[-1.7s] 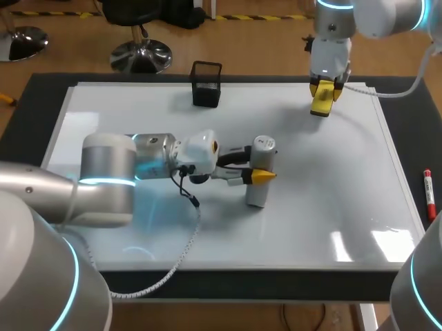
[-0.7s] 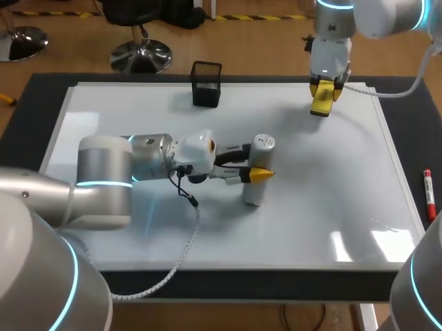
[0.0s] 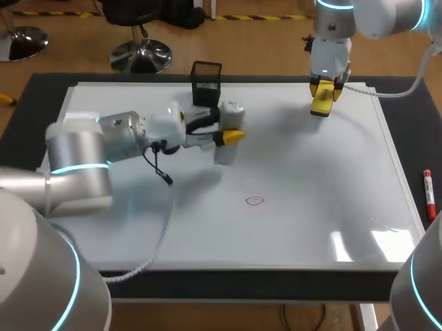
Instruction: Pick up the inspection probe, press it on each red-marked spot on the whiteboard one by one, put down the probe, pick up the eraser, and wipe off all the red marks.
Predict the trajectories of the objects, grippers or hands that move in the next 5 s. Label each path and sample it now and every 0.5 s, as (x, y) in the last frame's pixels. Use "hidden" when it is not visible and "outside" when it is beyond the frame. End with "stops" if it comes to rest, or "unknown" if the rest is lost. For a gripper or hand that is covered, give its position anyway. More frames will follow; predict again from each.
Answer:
grey cylindrical inspection probe: (229, 132) (203, 115) (183, 104) (173, 105) (170, 105) stops
yellow whiteboard eraser: (323, 98) (323, 98) (323, 98) (323, 98) (315, 103) (305, 109) (295, 115) (276, 134) (258, 158) (248, 178) (242, 190)
robot's left gripper: (237, 119) (206, 95) (182, 89) (175, 91) stops
robot's right gripper: (326, 95) (326, 95) (326, 95) (326, 95) (326, 95) (323, 95) (299, 109) (278, 129) (259, 150) (249, 172) (242, 183)

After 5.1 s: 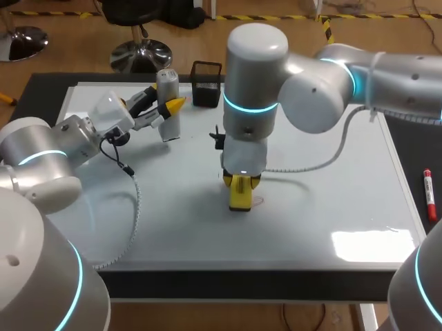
yellow whiteboard eraser: (241, 192) (244, 199) (255, 197) (265, 195) (276, 193) (276, 170) (276, 148) (282, 118) (281, 99) (274, 91) (269, 96)
robot's right gripper: (242, 184) (245, 191) (257, 190) (277, 187) (279, 186) (274, 164) (277, 142) (284, 112) (282, 93) (274, 88) (268, 93)

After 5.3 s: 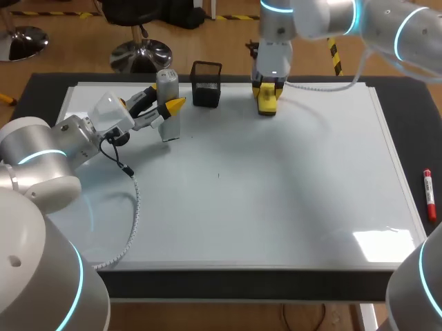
grey cylindrical inspection probe: (168, 105) (168, 105) (168, 105) (168, 105) (168, 105) (168, 105) (168, 105) (168, 105) (168, 105) (168, 105) (173, 87)
robot's left gripper: (172, 91) (172, 91) (172, 91) (172, 91) (172, 91) (172, 91) (172, 91) (172, 91) (172, 91) (172, 91) (172, 78)
robot's right gripper: (267, 96) (268, 97) (271, 92) (291, 73) (311, 58) (324, 51) (336, 53) (344, 57) stops

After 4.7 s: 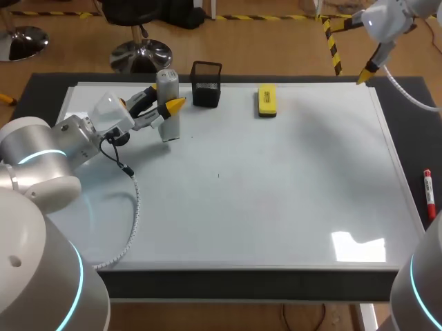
grey cylindrical inspection probe: (168, 105) (175, 75) (183, 48) (194, 35) (202, 34) (204, 43) (205, 53) (207, 60) (208, 63) (205, 67) (204, 69)
robot's left gripper: (172, 90) (176, 62) (187, 33) (198, 21) (207, 21) (209, 29) (210, 38) (213, 46) stops

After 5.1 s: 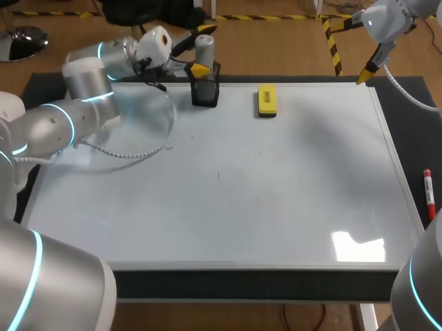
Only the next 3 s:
robot's left gripper: (213, 45) (205, 40) (194, 45) (182, 57) (177, 69) (176, 80) (174, 86)

